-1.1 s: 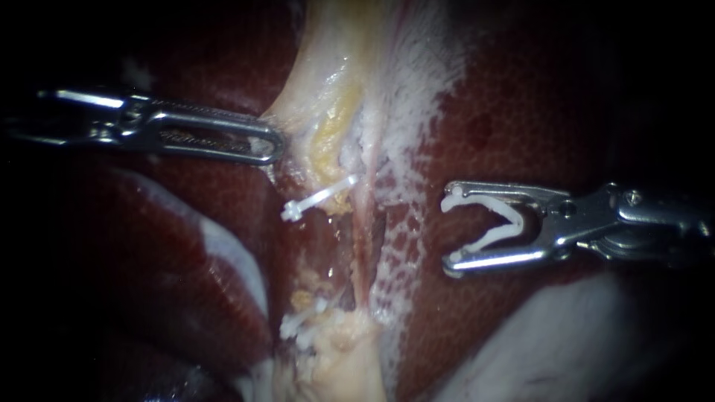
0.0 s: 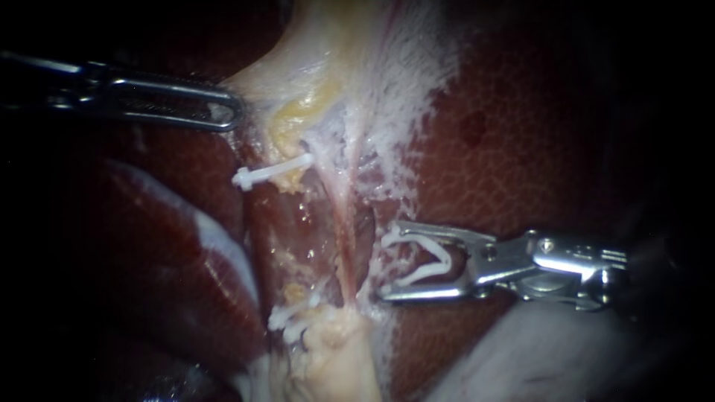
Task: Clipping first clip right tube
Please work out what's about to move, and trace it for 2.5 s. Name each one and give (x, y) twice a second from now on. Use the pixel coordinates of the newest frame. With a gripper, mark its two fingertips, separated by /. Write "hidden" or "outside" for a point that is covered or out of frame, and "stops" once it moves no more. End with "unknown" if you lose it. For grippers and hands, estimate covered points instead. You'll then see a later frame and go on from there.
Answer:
white polymer clip: (417, 259) (381, 268) (356, 286) (344, 302) (342, 301) (344, 287)
right gripper: (390, 226)/(379, 295) (355, 237)/(341, 304) (332, 258)/(317, 326) (325, 276)/(309, 343) (318, 284)/(308, 332) (312, 285)/(308, 300)

